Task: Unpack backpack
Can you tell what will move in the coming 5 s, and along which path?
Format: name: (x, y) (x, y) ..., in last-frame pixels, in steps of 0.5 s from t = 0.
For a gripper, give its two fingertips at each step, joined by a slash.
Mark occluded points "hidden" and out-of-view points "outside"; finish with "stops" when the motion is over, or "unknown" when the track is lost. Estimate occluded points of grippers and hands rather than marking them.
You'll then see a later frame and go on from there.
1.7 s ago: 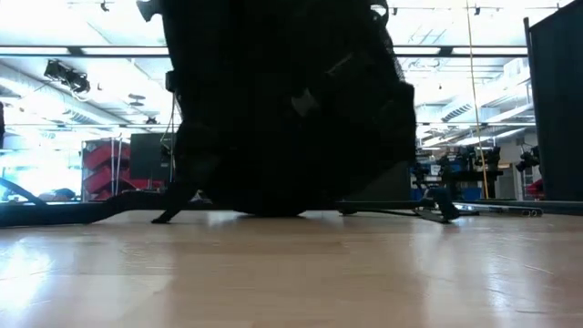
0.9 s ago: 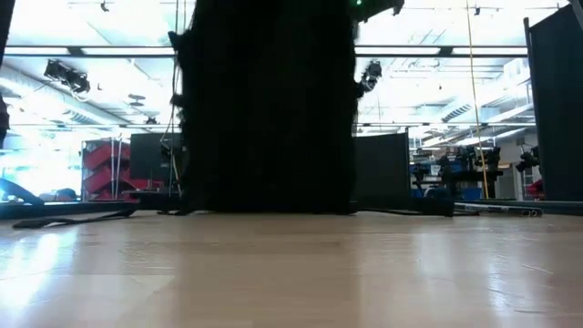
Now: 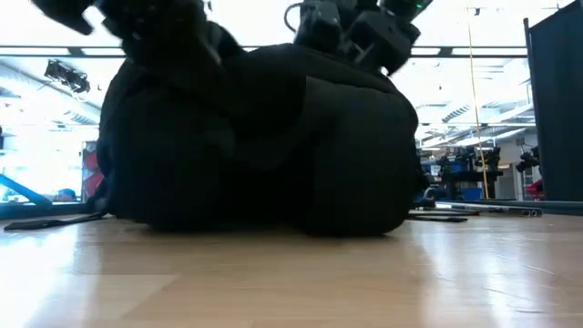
black backpack: (259, 140) (259, 141) (235, 135) (231, 132) (231, 132) (231, 133) (231, 133) (241, 135) (251, 138) (257, 139) (257, 139)
left gripper: (242, 109)/(223, 115) (238, 71)/(221, 78) outside outside outside outside (193, 36)/(185, 42) (210, 53)/(203, 59) (227, 70)/(221, 76) (236, 79)/(230, 84) (234, 75)/(228, 81)
right gripper: (305, 114)/(323, 123) (290, 106)/(306, 118) (272, 90)/(289, 102) (269, 78)/(285, 92) (271, 79)/(290, 91) (275, 83)/(295, 93) (278, 87)/(301, 94) outside outside outside (439, 166)/(474, 169)

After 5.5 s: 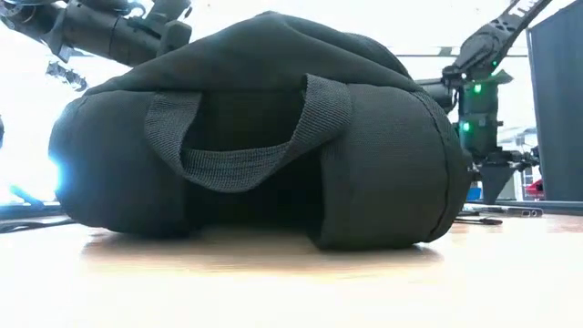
grey USB hub: (495, 210) (507, 209) (513, 209) (513, 209) (513, 209) (503, 209) (492, 208) (484, 208) (479, 208) (479, 209) (461, 164)
right gripper: (446, 205)/(490, 206) (469, 213)/(506, 210) (477, 214)/(506, 209) (471, 203)/(492, 200) (477, 207)/(506, 206) (461, 207)/(494, 208) (452, 207)/(483, 207) (452, 208)/(475, 208) (448, 208)/(461, 208) (444, 208)/(456, 208) (428, 166)/(442, 167)

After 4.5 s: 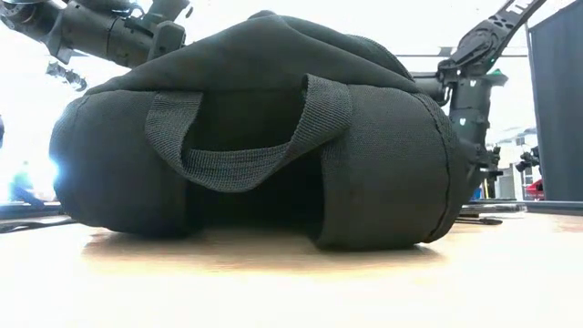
black backpack: (257, 139) (257, 139) (257, 139) (250, 139) (232, 137) (215, 135) (208, 134) (209, 134) (325, 144) (331, 145) (331, 145)
grey USB hub: (479, 209) (461, 164) (443, 119) (433, 92) hidden hidden hidden hidden hidden hidden hidden
left gripper: (224, 73)/(219, 78) (224, 73)/(219, 79) (225, 74)/(219, 79) (225, 74)/(219, 79) (224, 74)/(219, 80) (223, 75)/(218, 80) (224, 75)/(218, 80) (225, 75)/(219, 80) (248, 79)/(244, 85) stops
right gripper: (444, 208)/(456, 208) (428, 166)/(442, 167) (413, 124)/(427, 126) (382, 100)/(396, 102) (327, 102)/(341, 105) (272, 104)/(286, 107) (252, 106)/(268, 110) (255, 109)/(275, 112) (293, 114)/(316, 118) (313, 85)/(329, 87) (400, 137)/(428, 141)

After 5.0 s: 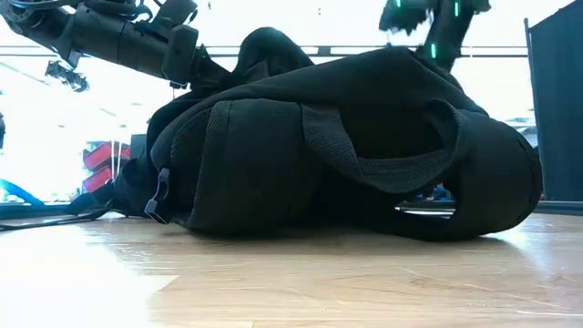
right gripper: (400, 137)/(428, 141) (400, 164)/(427, 167) (401, 192)/(425, 193) (399, 195)/(421, 197) (396, 147)/(420, 155) (412, 6)/(470, 35) (398, 132)/(447, 149) (395, 202)/(434, 208) (402, 206)/(433, 210) (404, 184)/(434, 190) (407, 163)/(436, 171)

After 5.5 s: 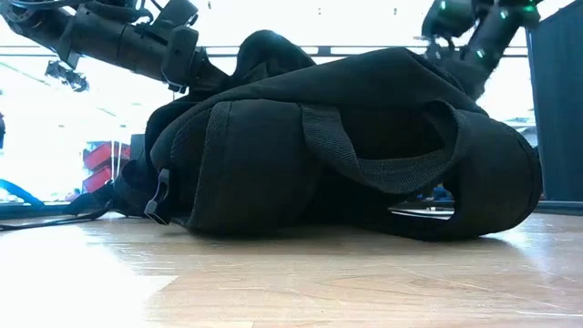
black cable: (435, 211) (435, 211) (441, 208) (449, 202) (458, 200) (460, 200) (460, 200) (466, 208) (469, 212) stops
right gripper: (410, 141)/(437, 151) (449, 195)/(479, 198) (449, 200)/(475, 202) (439, 187)/(462, 191) (395, 65)/(451, 70) (408, 100)/(441, 109) (450, 167)/(475, 173) (457, 194)/(484, 198) (440, 190)/(468, 194) (421, 177)/(451, 182) (406, 200)/(433, 204)

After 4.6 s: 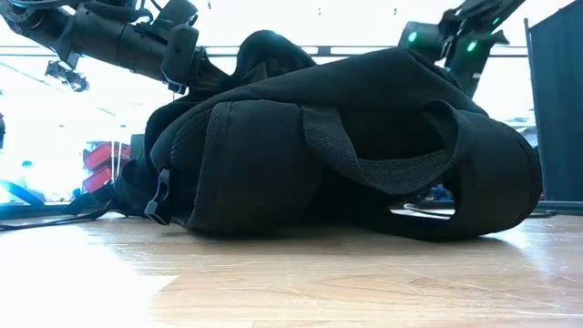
black cable: (469, 212) (469, 212) (467, 212) (463, 210) (451, 206) hidden hidden (466, 44) (393, 48) hidden hidden
left gripper: (246, 85)/(241, 91) (245, 87)/(240, 93) (245, 88)/(240, 94) (244, 88)/(240, 95) (244, 88)/(240, 95) (244, 88)/(240, 94) (244, 88)/(240, 94) (245, 86)/(240, 92) (253, 62)/(248, 69) outside outside
right gripper: (417, 174)/(447, 179) (403, 206)/(430, 210) (405, 207)/(423, 210) (407, 208)/(418, 209) (407, 202)/(418, 204) (412, 141)/(421, 142) (419, 42)/(425, 41) (381, 19)/(387, 16) outside outside (269, 98)/(280, 108)

